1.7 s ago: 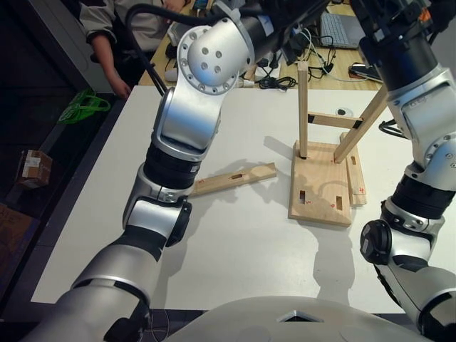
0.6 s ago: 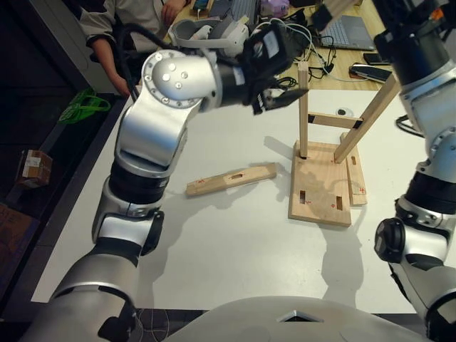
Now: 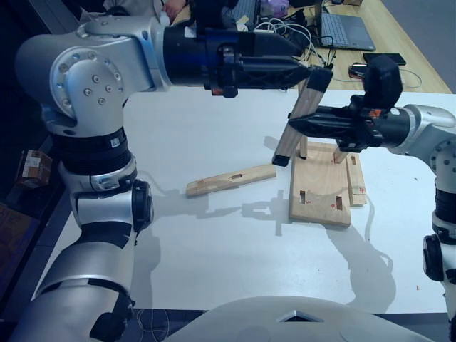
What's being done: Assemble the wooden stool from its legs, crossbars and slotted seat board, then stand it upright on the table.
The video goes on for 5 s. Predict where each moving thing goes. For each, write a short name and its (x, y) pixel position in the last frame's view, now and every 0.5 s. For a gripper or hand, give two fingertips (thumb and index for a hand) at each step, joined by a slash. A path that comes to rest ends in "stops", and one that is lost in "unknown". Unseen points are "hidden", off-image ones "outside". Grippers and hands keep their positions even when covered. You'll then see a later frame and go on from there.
wooden crossbar with black ends: (302, 116) (291, 126) (285, 132) (281, 135) (270, 124) (256, 110) (236, 111) (230, 144) (227, 165) stops
left gripper: (312, 72)/(302, 49) (319, 112)/(306, 84) (319, 126)/(306, 101) (313, 123)/(303, 105) (294, 110)/(285, 96) (270, 94)/(263, 84) (243, 94)/(238, 89) (237, 132)/(233, 126) (235, 156)/(232, 150) (238, 158)/(235, 152) (240, 161)/(239, 155)
right gripper: (288, 122)/(289, 115) (277, 133)/(281, 123) (272, 139)/(277, 129) (271, 143)/(275, 133) (280, 138)/(285, 124) (292, 130)/(297, 112) (300, 143)/(306, 123) (296, 162)/(302, 144) (293, 173)/(300, 157) stops

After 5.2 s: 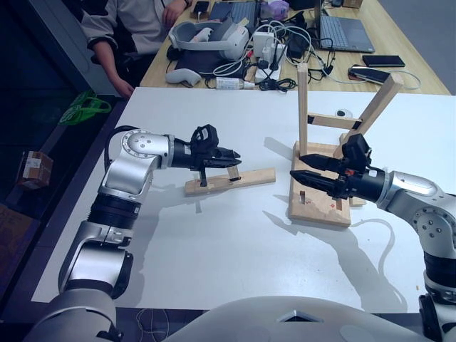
wooden crossbar with black ends: (232, 165) (221, 169) (222, 165) (221, 162) stops
slotted wooden leg marked 3: (230, 181) (219, 185) (219, 182) (219, 179) stops
left gripper: (242, 162)/(240, 156) (231, 165)/(229, 159) (231, 160)/(229, 154) (228, 165)/(223, 152) (239, 110)/(229, 96) (249, 83)/(235, 71) (253, 111)/(241, 102) (255, 96)/(242, 87) (243, 26)/(226, 19) (236, 5)/(217, 1) (253, 16)/(234, 4)
right gripper: (290, 172)/(299, 157) (289, 173)/(299, 158) (289, 175)/(298, 160) (288, 175)/(297, 161) (291, 154)/(303, 143) (306, 131)/(322, 126) (315, 126)/(334, 124) (316, 128)/(335, 126) (317, 129)/(335, 127) (320, 128)/(338, 126) (322, 129)/(341, 127)
hand on the left: (134, 90)/(131, 98) (134, 92)/(131, 100) (135, 93)/(132, 101) (136, 88)/(131, 97) outside (138, 46)/(134, 56) (171, 33)/(174, 37) (204, 21)/(213, 19) outside outside (202, 4)/(209, 0)
hand on the right: (163, 19)/(167, 28) (163, 21)/(167, 29) (164, 22)/(167, 31) (163, 16)/(167, 25) (162, 13)/(167, 22) (162, 13)/(166, 22) (164, 11)/(168, 19) (165, 9)/(170, 15) outside outside outside

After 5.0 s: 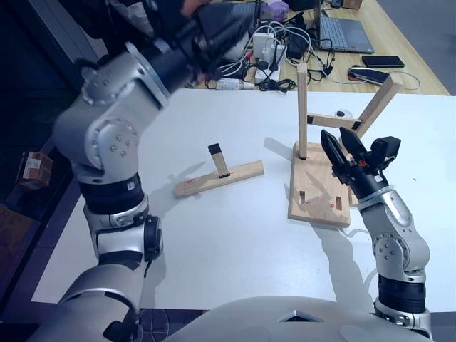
wooden crossbar with black ends: (219, 160) (219, 160) (218, 159) (217, 158) (222, 164) (248, 194) (258, 207) (258, 207) (258, 207) (258, 207) (252, 196)
slotted wooden leg marked 3: (219, 178) (219, 178) (219, 178) (219, 178) (221, 180) (231, 187) (235, 190) (235, 190) (235, 190) (235, 190) (228, 180)
slotted wooden leg marked 4: (353, 169) (353, 169) (353, 169) (353, 169) (353, 169) (353, 169) (353, 169) (353, 169) (353, 169) (350, 170) (336, 171)
slotted seat board with two legs: (329, 157) (329, 157) (329, 157) (329, 157) (329, 157) (329, 157) (329, 157) (329, 157) (329, 157) (327, 157) (311, 156)
left gripper: (253, 16)/(234, 4) (254, 135)/(242, 128) (239, 131)/(225, 124) (225, 128)/(208, 121) (216, 125)/(199, 118) (233, 125)/(218, 114) (235, 146)/(223, 132) (227, 182)/(219, 165) (226, 201)/(216, 185) (220, 211)/(212, 198) (209, 206)/(203, 197)
right gripper: (322, 129)/(341, 127) (321, 129)/(340, 127) (322, 129)/(340, 127) (322, 129)/(340, 128) (323, 130)/(341, 128) (323, 131)/(341, 129) (320, 139)/(338, 137) (315, 150)/(333, 148) (340, 141)/(360, 139) (352, 156)/(363, 154) (343, 170)/(348, 169)

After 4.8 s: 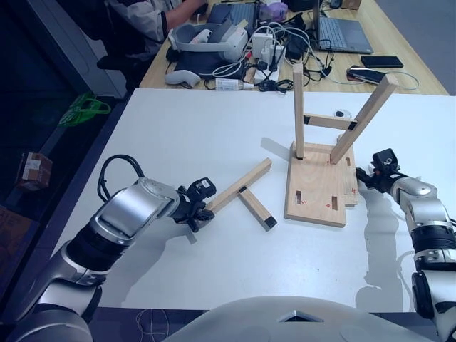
wooden crossbar with black ends: (257, 207) (243, 179) (220, 142) hidden (324, 23) (337, 49) (340, 60) (342, 57) (343, 70) (337, 92) (323, 120)
slotted wooden leg marked 3: (234, 190) (219, 164) (193, 128) hidden (274, 0) (306, 3) (316, 8) (319, 5) (321, 22) (314, 52) (293, 94)
slotted wooden leg marked 4: (348, 170) (317, 171) (300, 172) stops
slotted seat board with two legs: (325, 157) (289, 155) (268, 153) stops
left gripper: (214, 215)/(209, 206) (202, 192)/(194, 184) (178, 164)/(168, 156) (183, 59)/(174, 30) (234, 22)/(219, 5) (263, 40)/(250, 22) (268, 49)/(256, 29) (270, 43)/(263, 20) (249, 93)/(243, 67) (240, 126)/(231, 97) (254, 112)/(243, 81)
right gripper: (356, 170)/(361, 168) (325, 171)/(330, 170) (318, 172)/(323, 171) (358, 95)/(368, 92) outside outside outside outside outside (340, 22)/(350, 18) (290, 77)/(299, 62)

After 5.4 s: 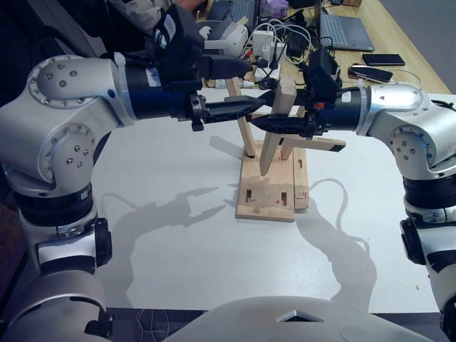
wooden crossbar with black ends: (312, 143) (303, 149) (299, 152) (291, 154) (286, 160) (282, 168) (282, 170) (285, 174) (289, 185) (288, 188) (285, 185)
slotted wooden leg marked 3: (276, 127) (267, 136) (261, 140) (254, 144) (246, 153) (239, 161) (240, 163) (244, 168) (246, 178) (245, 182) (242, 181)
left gripper: (266, 101)/(253, 68) (276, 117)/(267, 84) (279, 125)/(269, 93) (270, 127)/(260, 99) (258, 136)/(251, 109) (246, 149)/(242, 122) (247, 157)/(245, 130) (254, 167)/(253, 140) (255, 181)/(255, 153) (252, 185)/(252, 157) (248, 182)/(246, 156)
right gripper: (250, 121)/(258, 98) (241, 135)/(247, 110) (234, 141)/(239, 116) (264, 122)/(270, 85) (329, 119)/(339, 99) (322, 188)/(334, 171) (282, 228)/(292, 199) (276, 225)/(285, 195) (281, 214)/(293, 187) (291, 203)/(305, 178) (301, 197)/(319, 175)

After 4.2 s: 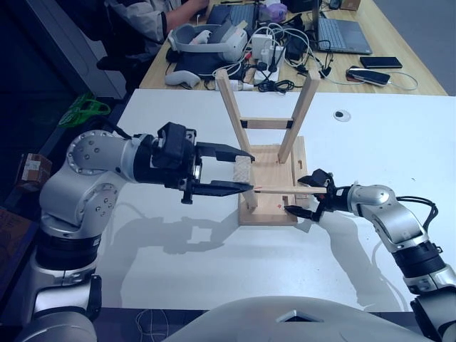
wooden crossbar with black ends: (290, 190) (287, 186) (284, 183) (282, 180) (282, 175) (282, 171) (282, 172) (282, 171) (285, 159) stops
slotted wooden leg marked 3: (247, 182) (244, 182) (241, 181) (240, 179) (241, 175) (242, 172) (242, 172) (243, 172) (248, 164) stops
slotted wooden leg marked 4: (301, 172) (302, 172) (303, 172) (304, 172) (304, 172) (304, 172) (304, 172) (304, 172) (307, 171) stops
slotted seat board with two legs: (268, 157) (268, 156) (267, 155) (267, 154) (267, 152) (266, 150) (266, 150) (266, 150) (261, 143) stops
left gripper: (254, 187)/(255, 158) (250, 184)/(249, 157) (246, 181)/(244, 155) (243, 177)/(240, 153) (245, 170)/(241, 147) (246, 165)/(241, 142) (245, 166)/(240, 144) (247, 165)/(242, 143) (255, 155)/(246, 135) stops
right gripper: (284, 207)/(297, 180) (295, 201)/(311, 177) (306, 194)/(324, 173) (313, 190)/(334, 172) (308, 196)/(329, 178) (304, 201)/(325, 183) (303, 204)/(323, 184) (303, 205)/(323, 184) (308, 207)/(328, 187) (309, 204)/(331, 186) (308, 201)/(332, 186)

